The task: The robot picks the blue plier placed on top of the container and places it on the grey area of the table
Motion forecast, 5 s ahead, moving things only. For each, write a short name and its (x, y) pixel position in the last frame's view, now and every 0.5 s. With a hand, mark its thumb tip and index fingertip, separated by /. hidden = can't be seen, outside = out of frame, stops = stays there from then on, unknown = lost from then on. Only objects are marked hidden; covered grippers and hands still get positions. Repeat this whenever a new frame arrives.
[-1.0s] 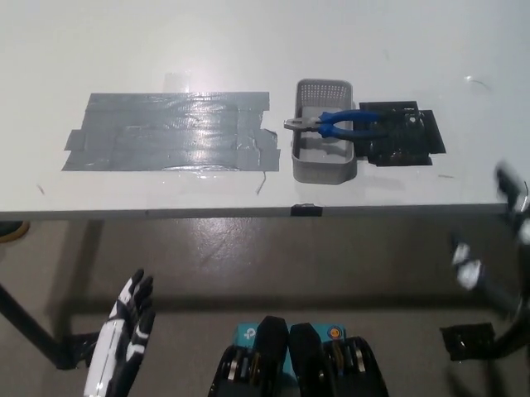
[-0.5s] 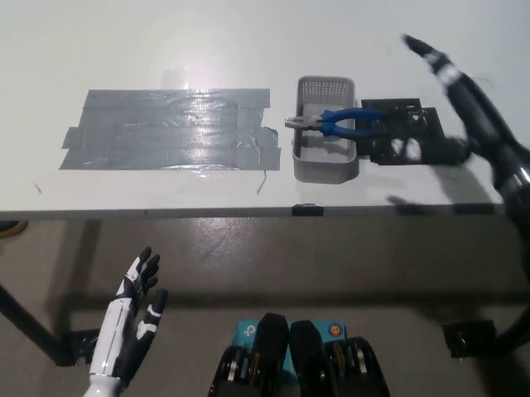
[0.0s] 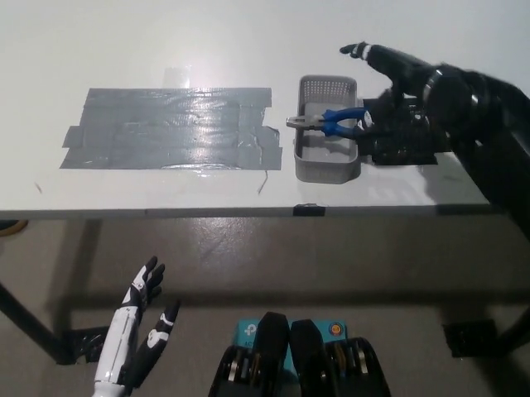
blue-handled pliers: (340, 123) (340, 123) (340, 123) (340, 123) (340, 123) (340, 124) (340, 123) (341, 120) (341, 68) (306, 50) (213, 105)
left robot hand: (177, 300)/(155, 256) (187, 310)/(161, 265) (186, 307)/(160, 261) (185, 301)/(159, 255) (186, 295)/(160, 250) (187, 292)/(162, 247) (188, 288)/(164, 243) (186, 284)/(165, 240) (185, 282)/(166, 236) (191, 282)/(170, 235) (204, 285)/(183, 237)
right robot hand: (357, 131)/(340, 50) (323, 120)/(301, 55) (321, 132)/(299, 63) (327, 144)/(306, 74) (338, 155)/(316, 94) (339, 160)/(318, 104) (328, 150)/(318, 108) (324, 142)/(318, 105) (321, 91)/(314, 55) (286, 70)/(277, 38) (197, 122)/(182, 88)

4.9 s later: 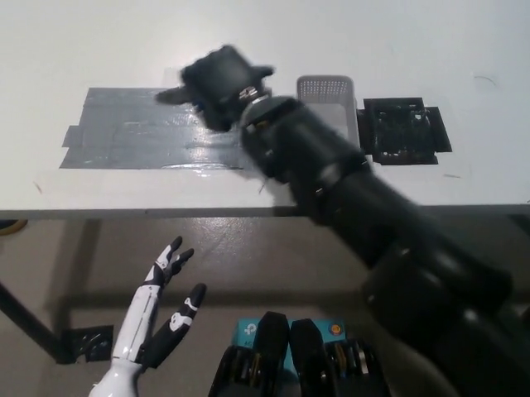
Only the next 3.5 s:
blue-handled pliers: (215, 97) (205, 139) (218, 169) stops
left robot hand: (202, 284)/(181, 237) (214, 289)/(191, 240) (216, 289)/(194, 239) (215, 272)/(195, 223) (208, 249)/(200, 207) (201, 227)/(200, 190) (177, 247)/(177, 214) (159, 274)/(157, 243)
right robot hand: (199, 114)/(185, 84) (190, 152)/(169, 104) (231, 146)/(214, 65) (206, 2)/(228, 0) (296, 120)/(341, 75) (360, 223)/(419, 141) (364, 302)/(422, 216) (360, 343)/(416, 263)

